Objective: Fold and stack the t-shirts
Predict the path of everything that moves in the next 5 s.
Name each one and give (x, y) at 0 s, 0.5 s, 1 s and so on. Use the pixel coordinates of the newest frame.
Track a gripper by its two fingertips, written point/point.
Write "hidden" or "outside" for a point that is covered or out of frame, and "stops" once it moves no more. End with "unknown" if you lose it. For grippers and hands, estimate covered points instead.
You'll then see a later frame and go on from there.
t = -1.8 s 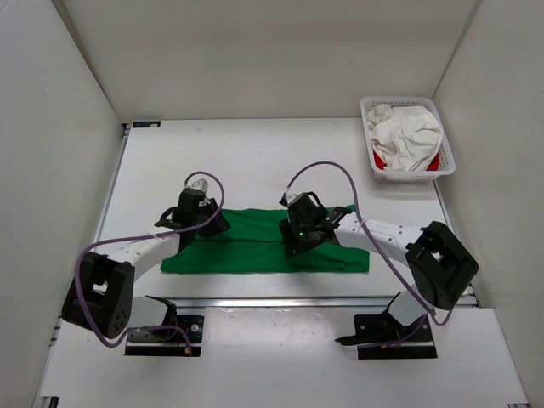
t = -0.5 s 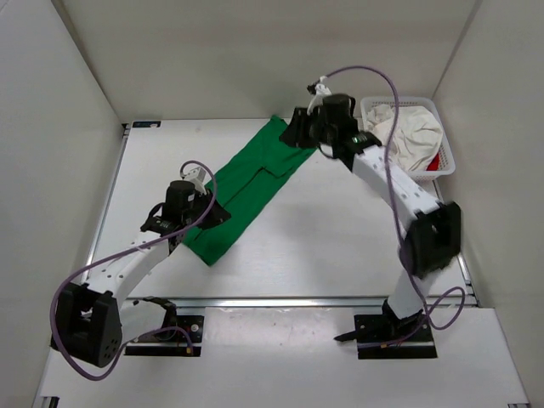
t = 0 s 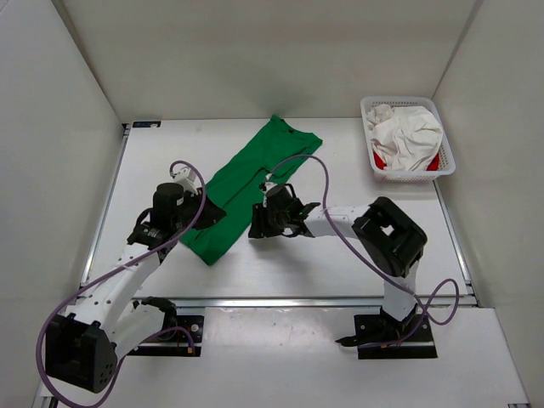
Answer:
green t-shirt: (248, 188) (254, 189) (279, 196) (279, 197) (279, 209) (281, 199) (283, 182) (283, 182) (283, 182) (278, 193) (273, 207)
robot's left gripper: (225, 213)/(225, 213) (232, 228)/(233, 228) (231, 250)/(241, 249) (233, 263)/(241, 262) (241, 270)/(241, 270) (250, 227)/(250, 227) (253, 186)/(253, 186) (254, 182)/(259, 180) (259, 210)/(263, 208) (255, 237)/(260, 234) (234, 242)/(246, 236)
robot's right gripper: (249, 235)/(258, 234) (263, 229)/(265, 229) (308, 242)/(317, 244) (304, 267)/(310, 268) (308, 279)/(310, 279) (315, 231)/(317, 232) (318, 188)/(319, 189) (317, 188)/(323, 190) (296, 185)/(298, 185) (300, 232)/(301, 233) (313, 240)/(322, 241)

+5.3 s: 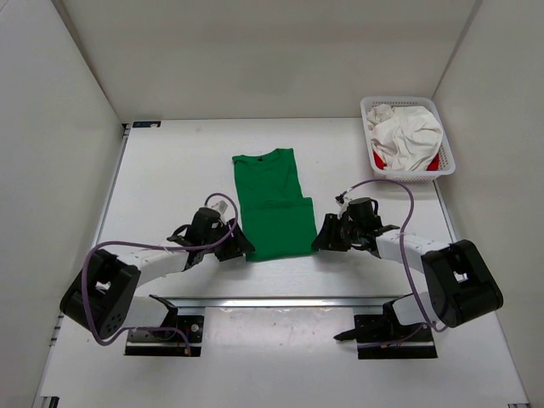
green t-shirt: (273, 207) (273, 207) (272, 220) (274, 192) (270, 187) (269, 186) (274, 176) (205, 142) (156, 147) stops
robot's left gripper: (243, 253)/(254, 249) (252, 256)/(252, 256) (238, 262)/(238, 262) (245, 176)/(245, 176) (231, 166)/(237, 161) (221, 199)/(236, 186) (251, 187)/(251, 187) (176, 143)/(180, 134) (156, 166)/(164, 146) (268, 172)/(273, 169) (267, 244)/(274, 242)
robot's right gripper: (312, 245)/(320, 247) (310, 250)/(312, 250) (307, 263)/(309, 263) (305, 163)/(306, 164) (289, 146)/(296, 148) (286, 152)/(295, 152) (293, 174)/(302, 173) (300, 215)/(309, 215) (297, 229)/(304, 229) (345, 134)/(349, 135) (407, 134)/(422, 140)

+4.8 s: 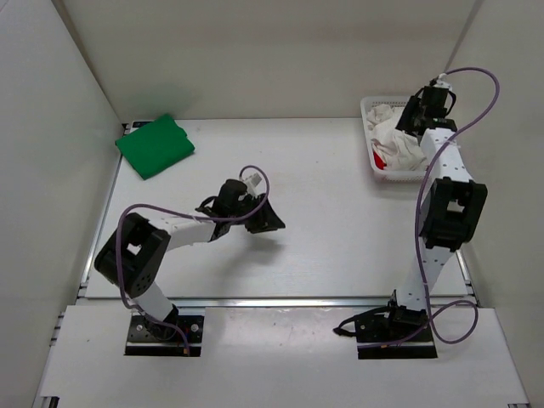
white t-shirt: (405, 136) (405, 137) (405, 136) (354, 168) (302, 201) (283, 242) (283, 242) (283, 242) (283, 242) (283, 242) (283, 222)
robot's left gripper: (277, 227)/(284, 225) (260, 243)/(267, 241) (256, 240)/(263, 238) (244, 223)/(250, 220) (212, 211)/(218, 205) (219, 233)/(231, 228) (198, 254)/(219, 246) (213, 250)/(225, 245) (198, 251)/(219, 244) (213, 259)/(217, 257) (225, 225)/(225, 225)
robot's right gripper: (401, 125)/(415, 131) (407, 129)/(420, 134) (414, 128)/(416, 129) (345, 47)/(347, 46) (315, 117)/(317, 117) (321, 173)/(330, 177) (327, 219)/(341, 222) (320, 217)/(333, 220) (321, 207)/(334, 211) (322, 210)/(330, 213) (319, 176)/(320, 176)

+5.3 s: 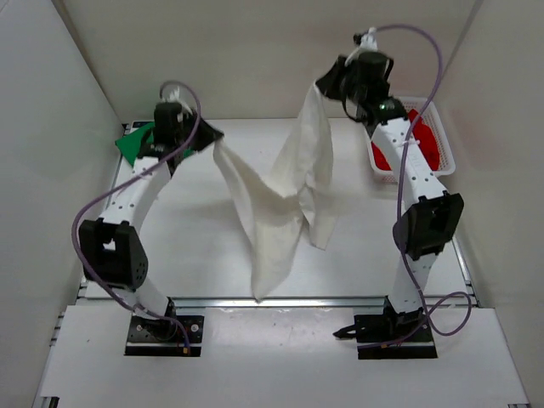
white t-shirt: (283, 192) (277, 144) (281, 205) (282, 228) (282, 228) (278, 219) (272, 205) (268, 194) stops
robot's left gripper: (222, 135)/(222, 135) (167, 96)/(167, 96) (179, 215)/(191, 209) (205, 233)/(210, 231) (227, 218)/(231, 215) (222, 213)/(225, 209) (219, 163)/(222, 160) (235, 189)/(257, 185) (210, 218)/(217, 214) (178, 174)/(178, 174) (166, 155)/(166, 155)
robot's right gripper: (316, 83)/(318, 83) (353, 88)/(356, 88) (362, 199)/(365, 200) (348, 220)/(361, 224) (350, 203)/(362, 206) (327, 217)/(329, 217) (300, 157)/(302, 157) (311, 166)/(313, 166) (318, 215)/(320, 215) (315, 220)/(317, 220) (315, 221)/(316, 221)

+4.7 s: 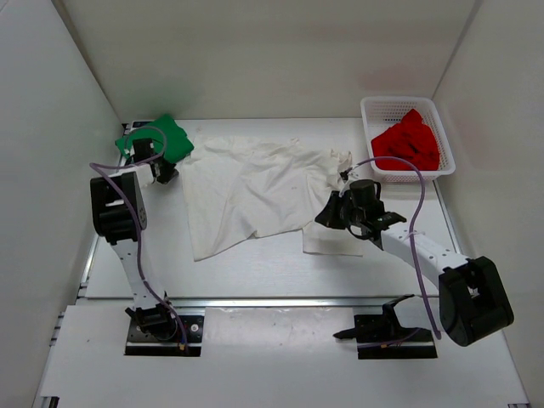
white t-shirt: (267, 190) (267, 190) (267, 190) (267, 190) (267, 190) (267, 190) (267, 190) (273, 187) (277, 185) (277, 186) (273, 175)
robot's left gripper: (176, 173)/(176, 173) (161, 154)/(161, 154) (172, 164)/(179, 155) (199, 252)/(203, 248) (202, 263)/(206, 256) (197, 260)/(199, 253) (188, 252)/(188, 252) (179, 203)/(179, 203) (187, 170)/(187, 170) (194, 180)/(194, 180) (206, 154)/(206, 154)
robot's right gripper: (315, 219)/(317, 219) (314, 220)/(316, 221) (313, 227)/(315, 227) (317, 235)/(319, 235) (316, 236)/(318, 236) (312, 237)/(314, 237) (310, 241)/(311, 240) (327, 243)/(332, 243) (360, 247)/(370, 253) (357, 249)/(362, 251) (357, 210)/(359, 211)

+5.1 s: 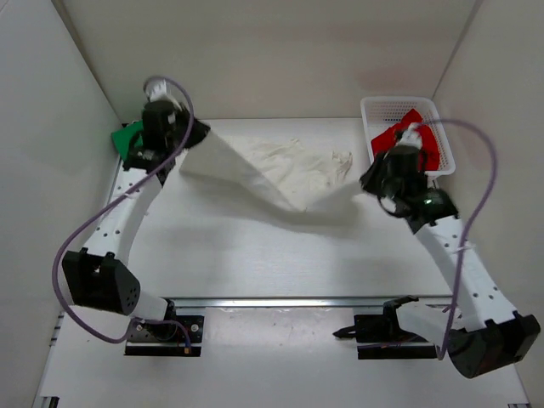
white t-shirt: (272, 172) (277, 161) (278, 153) (274, 105) (270, 134) (270, 181) (274, 190) (276, 187) (275, 180) (275, 175) (275, 175)
robot's left gripper: (206, 127)/(206, 127) (122, 28)/(122, 28) (190, 108)/(190, 108) (144, 49)/(144, 49) (166, 148)/(166, 148) (177, 231)/(177, 231) (174, 230)/(174, 230) (176, 216)/(176, 216) (177, 198)/(177, 198) stops
robot's right gripper: (362, 179)/(364, 179) (398, 40)/(403, 41) (365, 77)/(367, 77) (405, 1)/(408, 1) (369, 163)/(372, 163) (361, 238)/(364, 239) (353, 260)/(355, 261) (365, 223)/(367, 224) (365, 190)/(367, 191) (358, 165)/(360, 166) (350, 163)/(352, 163)

